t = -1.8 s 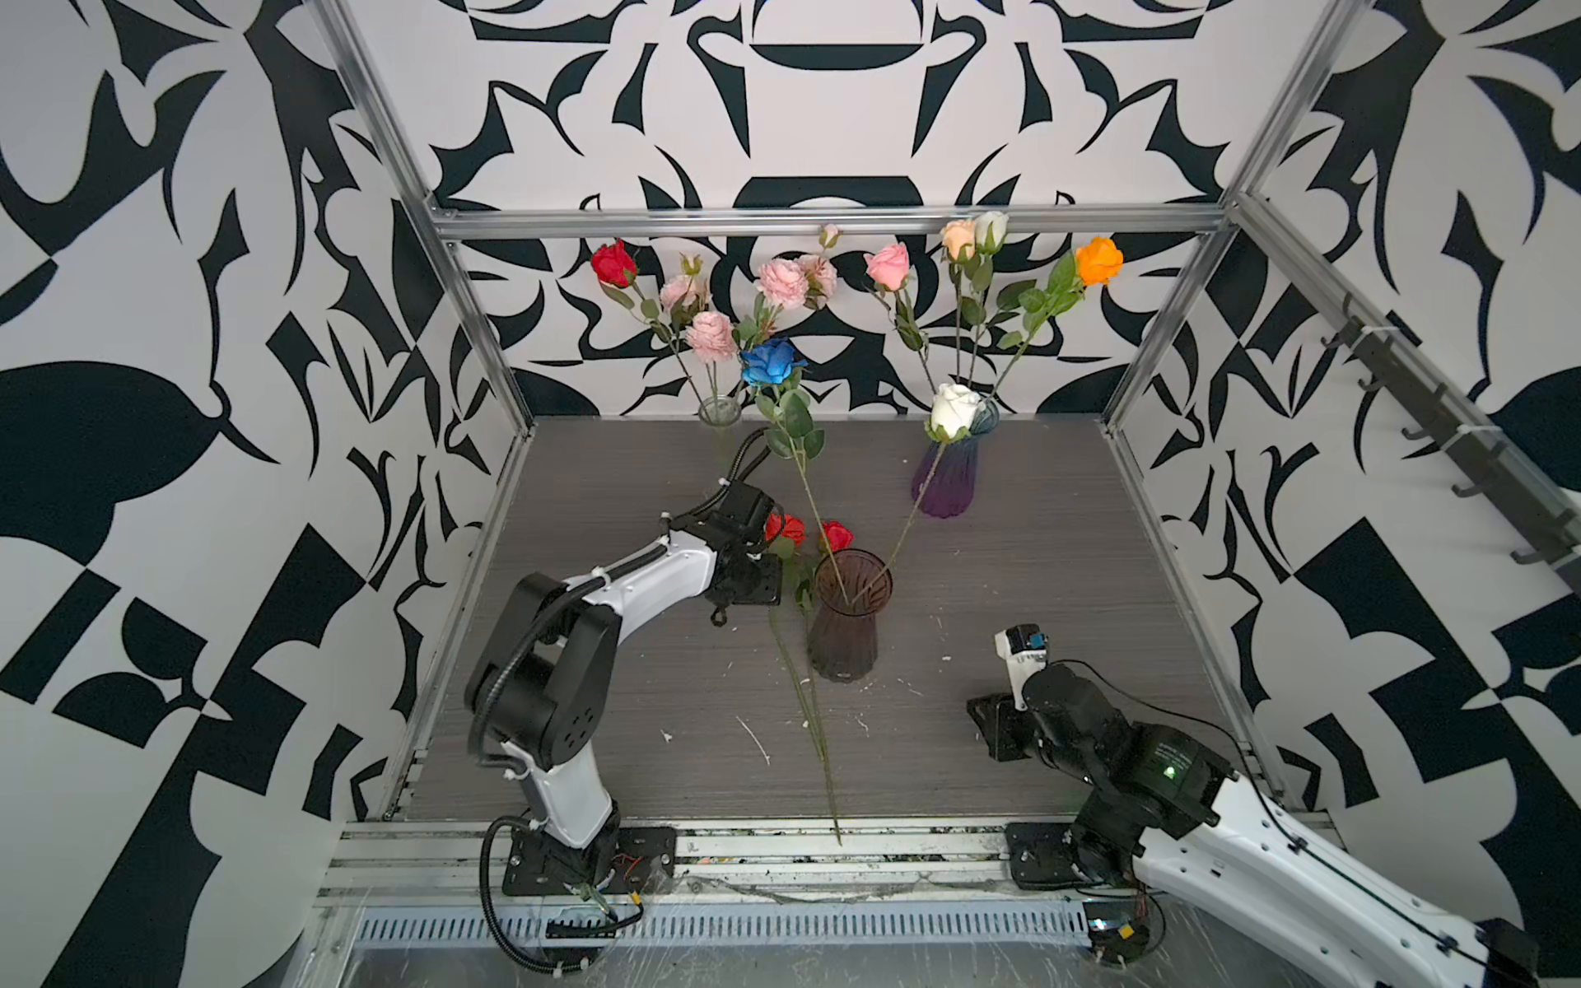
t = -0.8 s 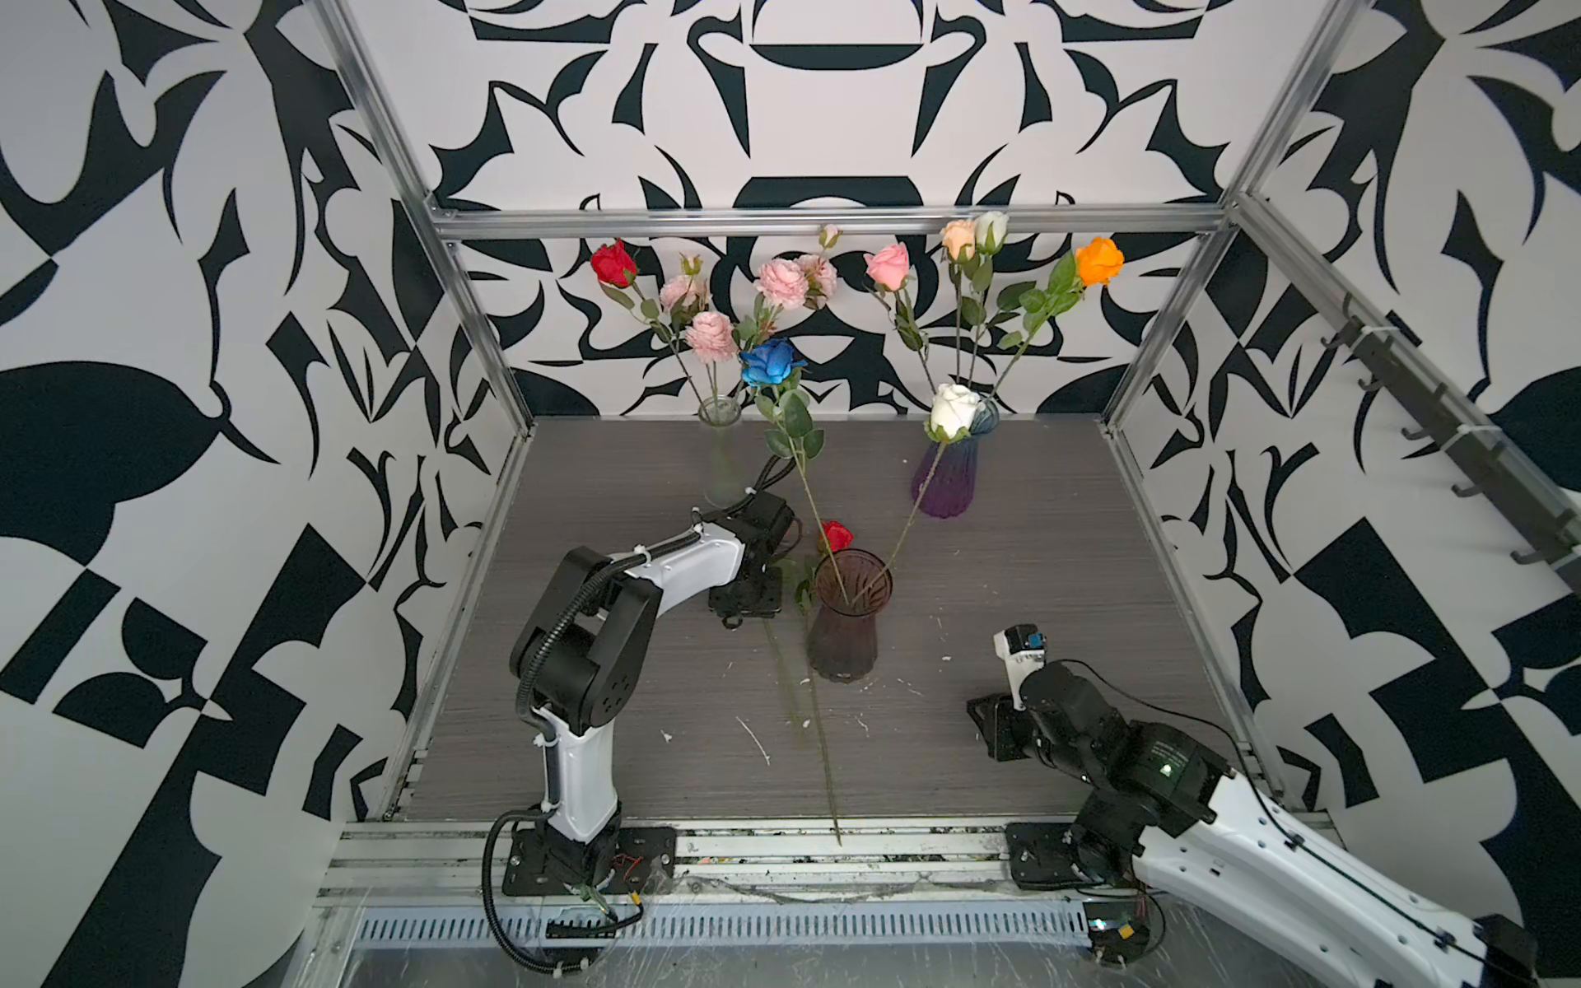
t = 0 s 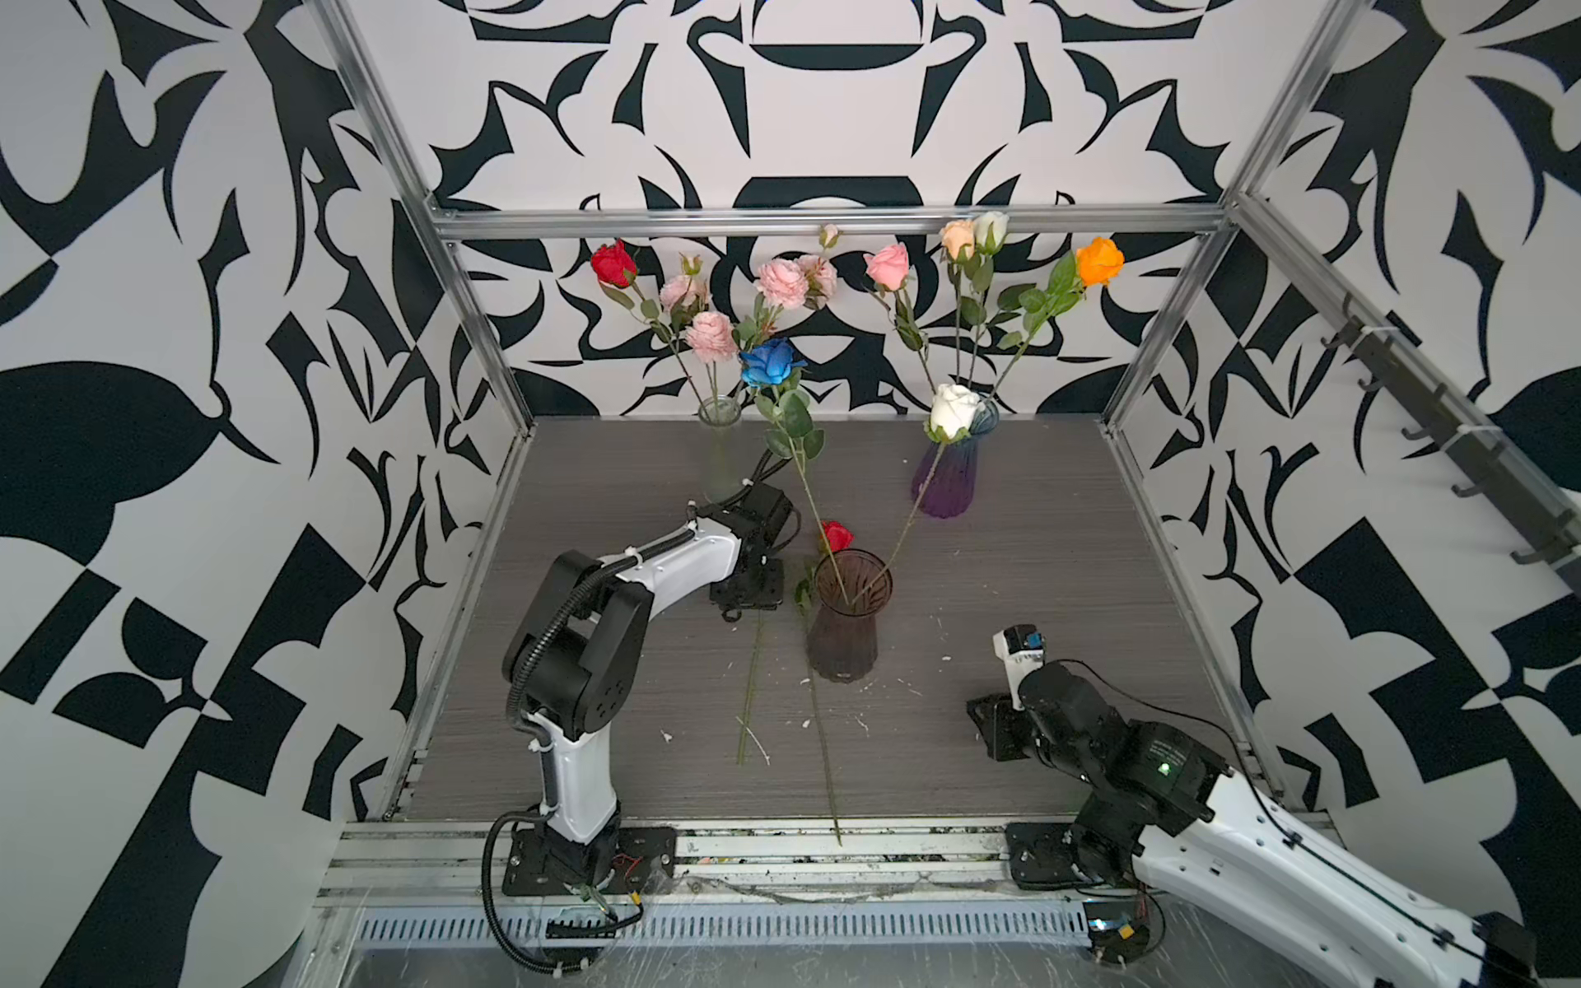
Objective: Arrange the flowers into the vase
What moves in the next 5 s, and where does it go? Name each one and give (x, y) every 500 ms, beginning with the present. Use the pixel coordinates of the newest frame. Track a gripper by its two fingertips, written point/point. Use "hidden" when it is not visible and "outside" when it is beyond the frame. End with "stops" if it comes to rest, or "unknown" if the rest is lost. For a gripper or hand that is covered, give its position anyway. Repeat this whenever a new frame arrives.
orange-red rose: (758, 617) (757, 617) (753, 617) (739, 613) (712, 566) (710, 452) (840, 413) (854, 448) (855, 476) (864, 497) (873, 508)
robot's left gripper: (745, 600)/(768, 600) (751, 597)/(767, 598) (743, 612)/(759, 612) (750, 615)/(750, 615) (727, 577)/(727, 577) (753, 462)/(753, 463) (880, 432)/(881, 432) (864, 494)/(864, 494) (876, 516)/(876, 516) (866, 520)/(888, 529) (867, 499)/(881, 506)

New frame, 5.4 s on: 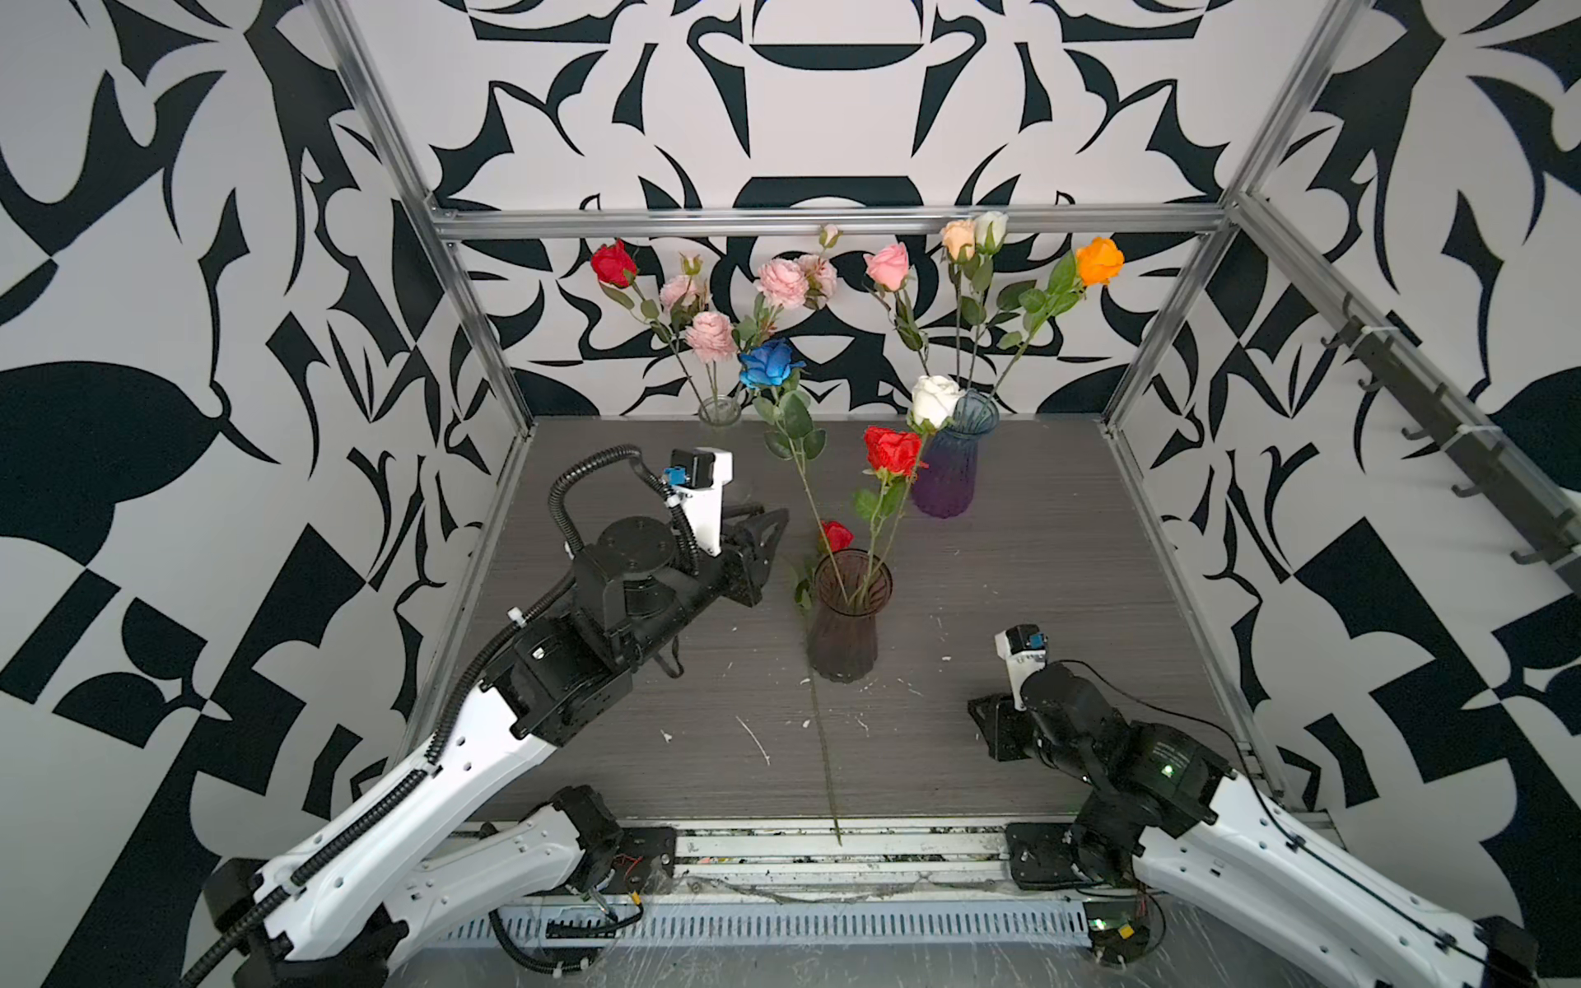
long-stemmed red rose: (818, 637) (818, 637) (818, 637) (818, 637) (793, 630) (771, 627) (771, 627) (763, 625) (718, 589) (662, 542) (616, 475)
robot's left gripper: (764, 506)/(787, 513) (751, 606)/(766, 603) (796, 617)/(805, 613) (804, 616)/(806, 615) (776, 610)/(776, 610) (745, 613)/(755, 606) (751, 632)/(763, 622) (749, 631)/(753, 630) (727, 628)/(728, 627) (671, 563)/(671, 562) (616, 498)/(616, 498)

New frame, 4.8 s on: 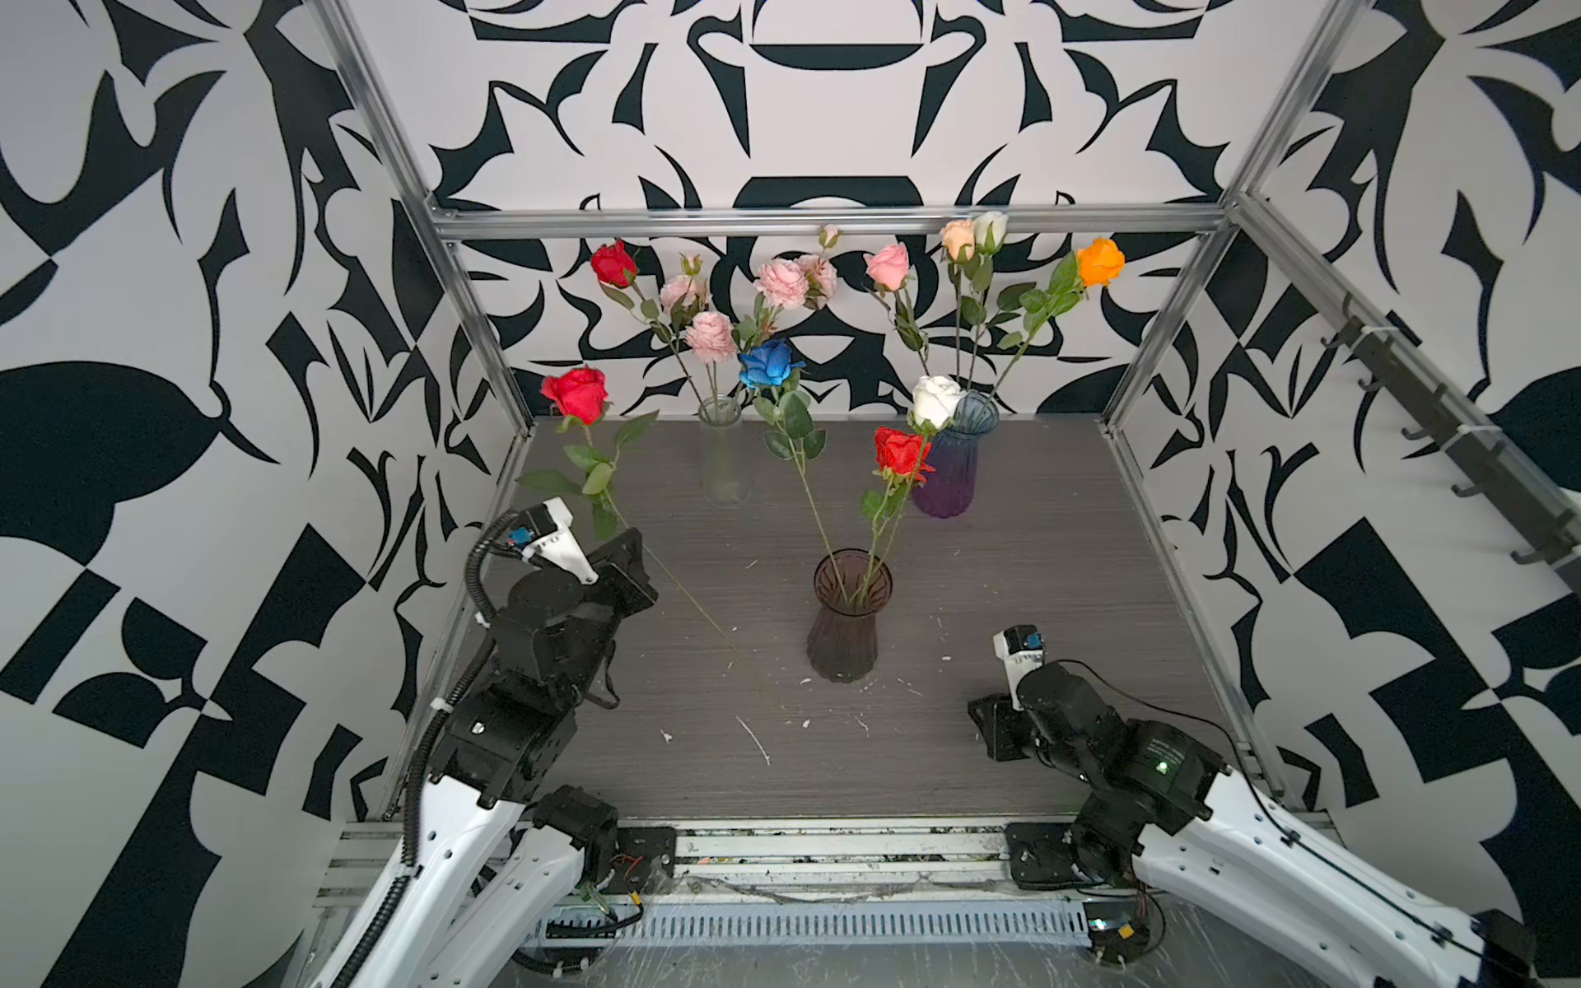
long-stemmed red rose: (618, 504) (613, 432) (715, 385) (794, 369) (806, 381) (829, 420) (852, 446) (875, 471) (899, 492) stops
robot's left gripper: (634, 533)/(635, 533) (635, 463)/(636, 463) (725, 430)/(725, 430) (789, 407)/(790, 407) (799, 423)/(800, 423) (841, 468)/(841, 468) (840, 484)/(844, 485) (836, 487)/(843, 490) (829, 488)/(842, 494) (824, 486)/(848, 497) (856, 504)/(890, 523)

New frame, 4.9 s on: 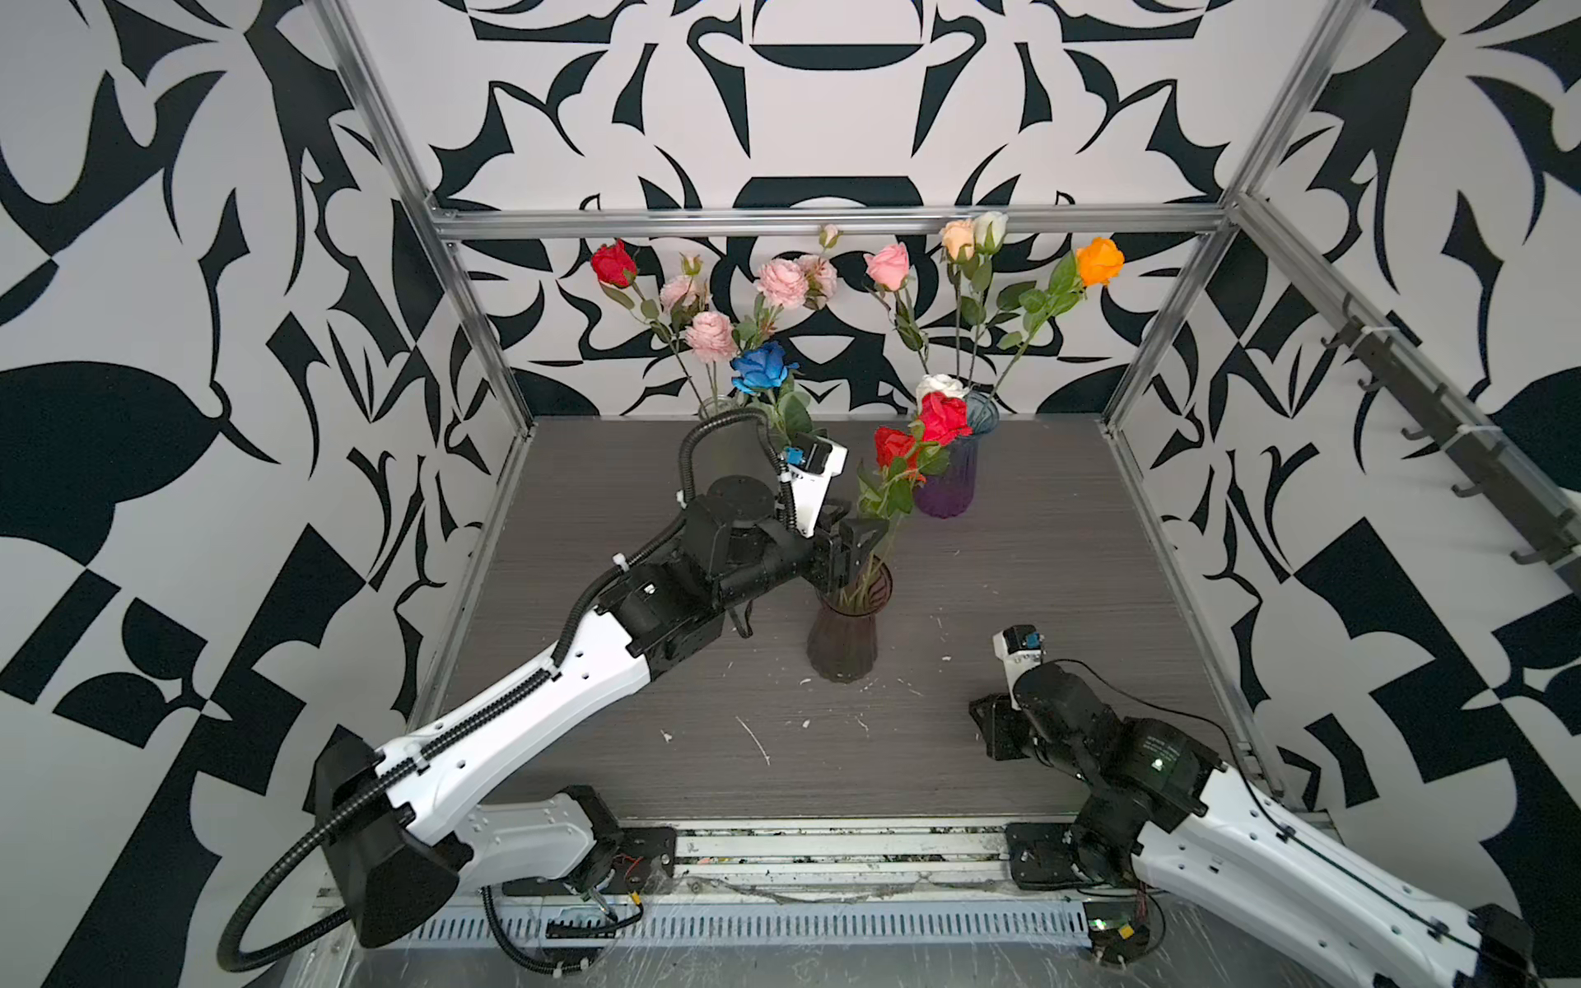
orange-red rose: (877, 511) (877, 511) (880, 514) (881, 516) (882, 516) (882, 516) (882, 516) (882, 516) (882, 516) (835, 510) (845, 496)
long-stemmed red rose: (899, 494) (897, 494) (874, 489) (856, 479) (823, 471) (833, 469) (823, 469) (830, 469) (828, 467) (783, 475) (786, 464)
blue rose: (793, 459) (793, 459) (798, 454) (798, 454) (790, 458) (793, 457) (793, 457) (793, 457) (791, 457) (759, 474) (756, 462)
white rose: (909, 489) (909, 489) (907, 489) (907, 489) (907, 489) (907, 489) (907, 489) (907, 489) (902, 487) (878, 480) (870, 464)
robot's left gripper: (851, 503)/(884, 522) (862, 512)/(883, 522) (850, 512)/(860, 517) (833, 502)/(845, 505) (823, 496)/(851, 501) (765, 501)/(794, 509) (719, 543)/(758, 555) (647, 616)/(686, 626) (625, 646)/(663, 654) (616, 653)/(653, 662) (615, 654)/(653, 663)
robot's right gripper: (970, 710)/(981, 710) (970, 710)/(981, 709) (970, 710)/(981, 709) (970, 710)/(981, 710) (969, 710)/(981, 710) (961, 697)/(974, 696) (910, 653)/(922, 652) (883, 600)/(894, 602) (875, 596)/(884, 601) (872, 582)/(876, 585) (875, 565)/(879, 567)

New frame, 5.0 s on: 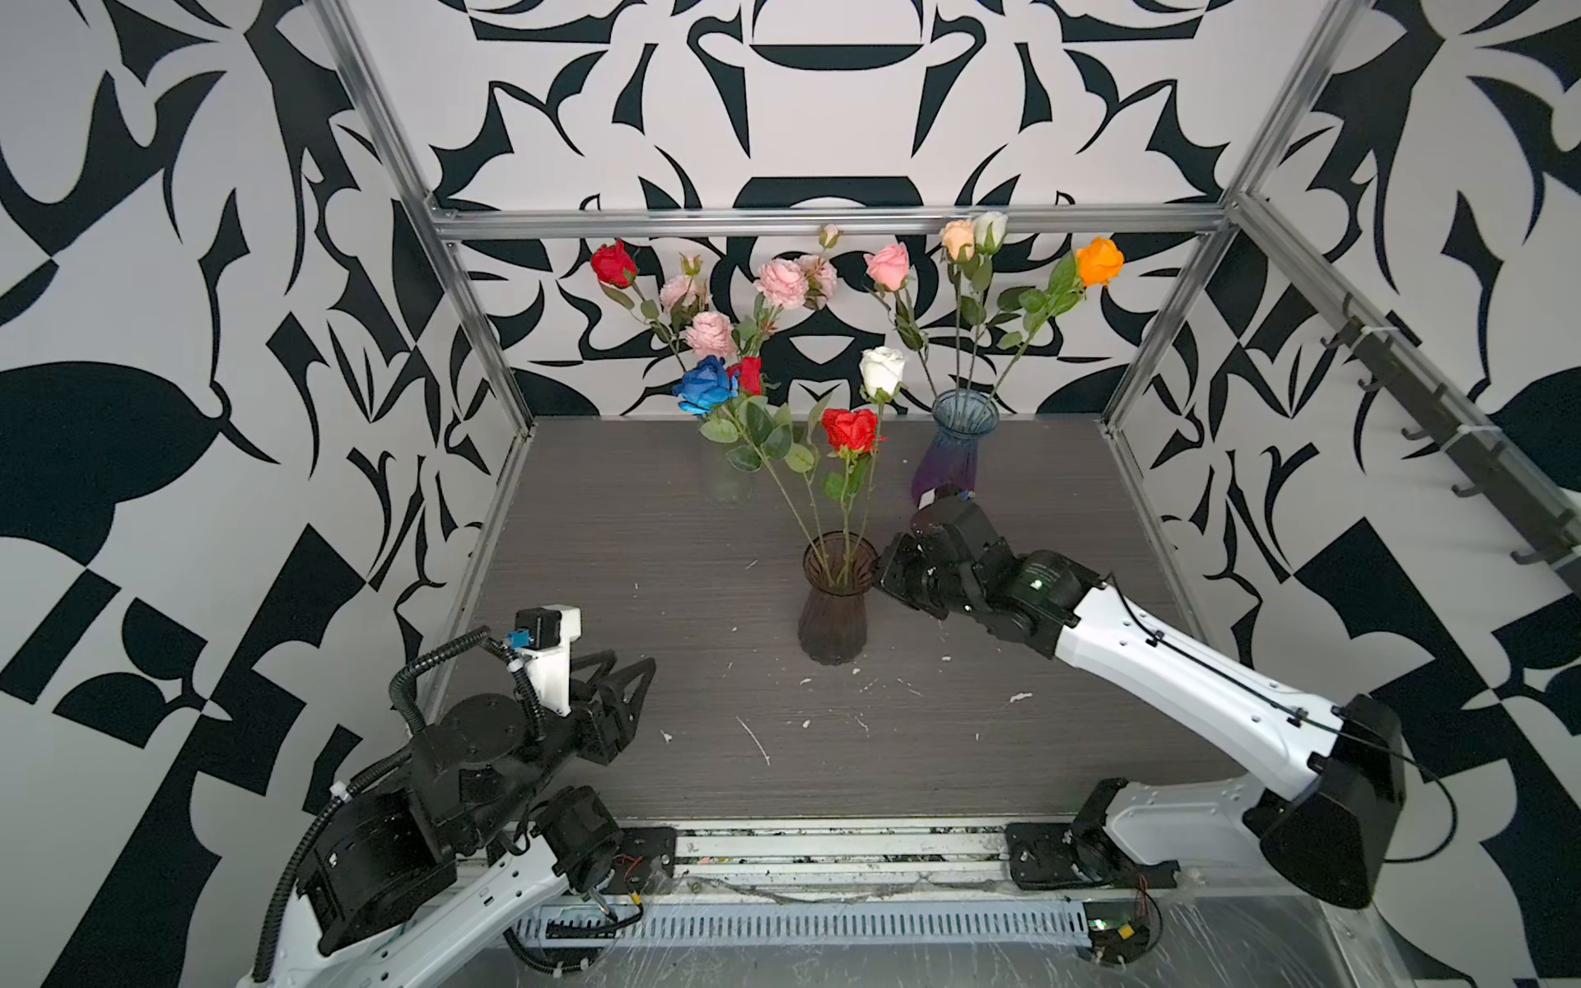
orange-red rose: (845, 496) (852, 462) stops
long-stemmed red rose: (786, 464) (798, 432) stops
brown glass vase: (835, 598) (850, 563) stops
blue rose: (756, 462) (776, 430) stops
white rose: (870, 464) (887, 435) stops
robot's left gripper: (615, 654)/(653, 663) (617, 654)/(655, 662) (619, 653)/(657, 662) (571, 634)/(643, 638) (546, 647)/(617, 617) (513, 661)/(576, 611) (536, 636)/(587, 603) (530, 642)/(589, 614) (605, 547)/(667, 525) (629, 518)/(680, 523) (630, 520)/(683, 524)
robot's right gripper: (875, 565)/(879, 567) (889, 531)/(893, 533) (882, 521)/(898, 531) (975, 478)/(996, 494) (1020, 589)/(1081, 580) (986, 597)/(1048, 585) (999, 570)/(1064, 568) (987, 575)/(1048, 570) (988, 576)/(1050, 572) (996, 565)/(1058, 566) (999, 569)/(1062, 571)

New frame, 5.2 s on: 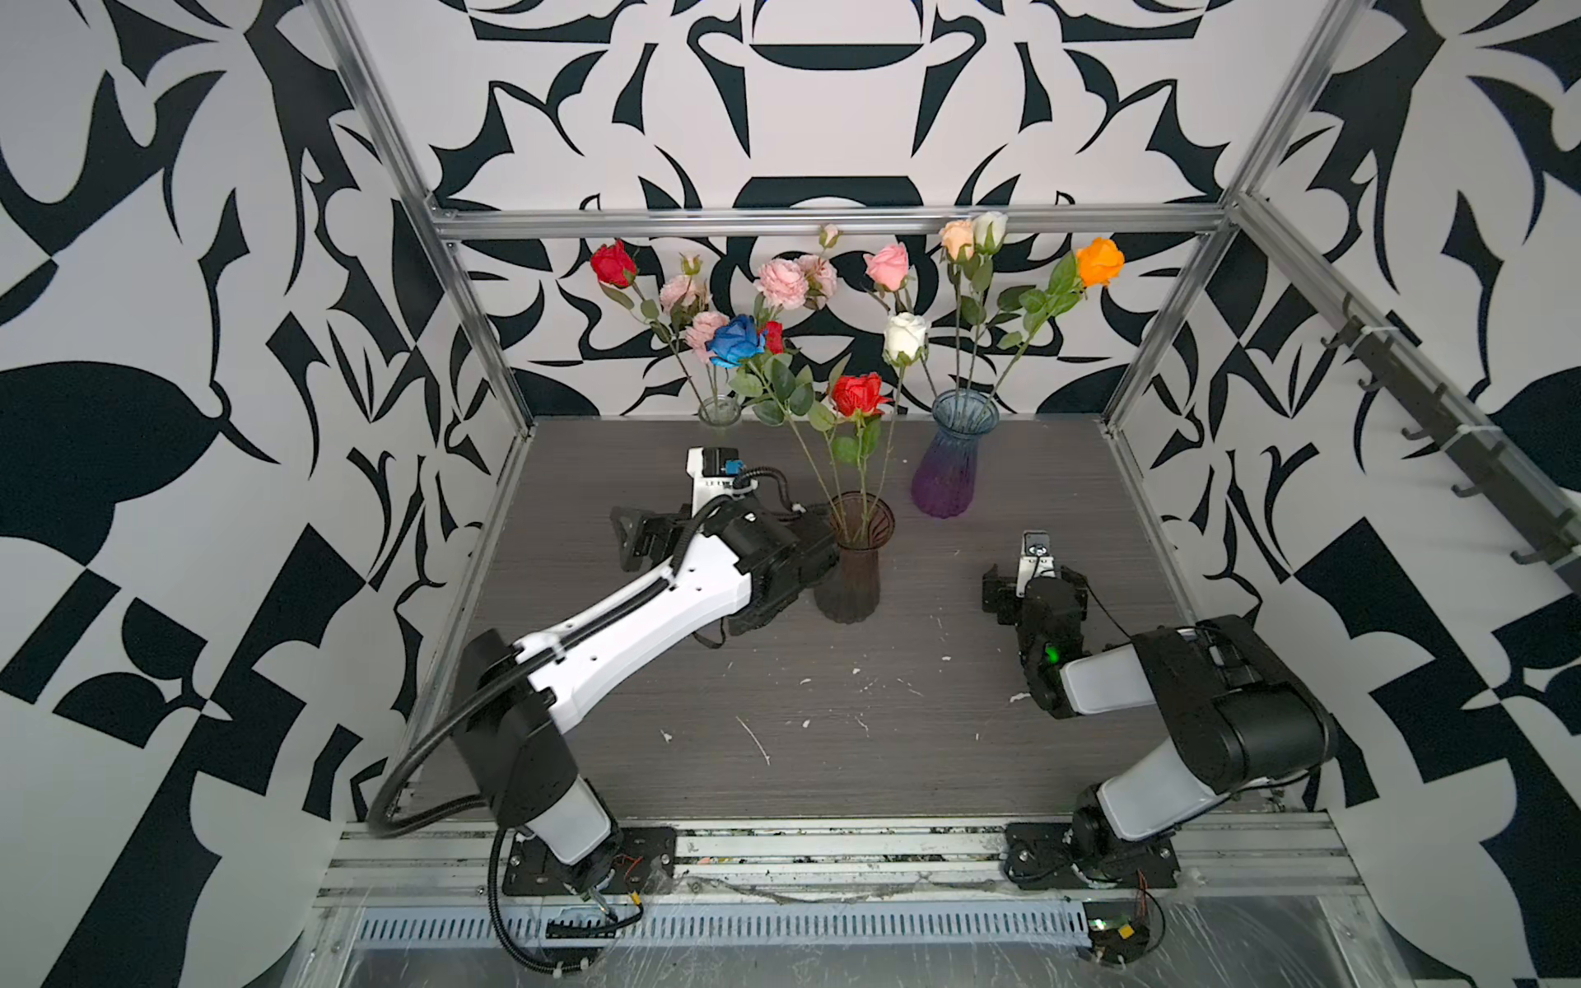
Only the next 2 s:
robot's left gripper: (618, 510)/(682, 509) (685, 522)/(753, 542) (592, 578)/(659, 578) (597, 567)/(659, 566) (590, 549)/(650, 546)

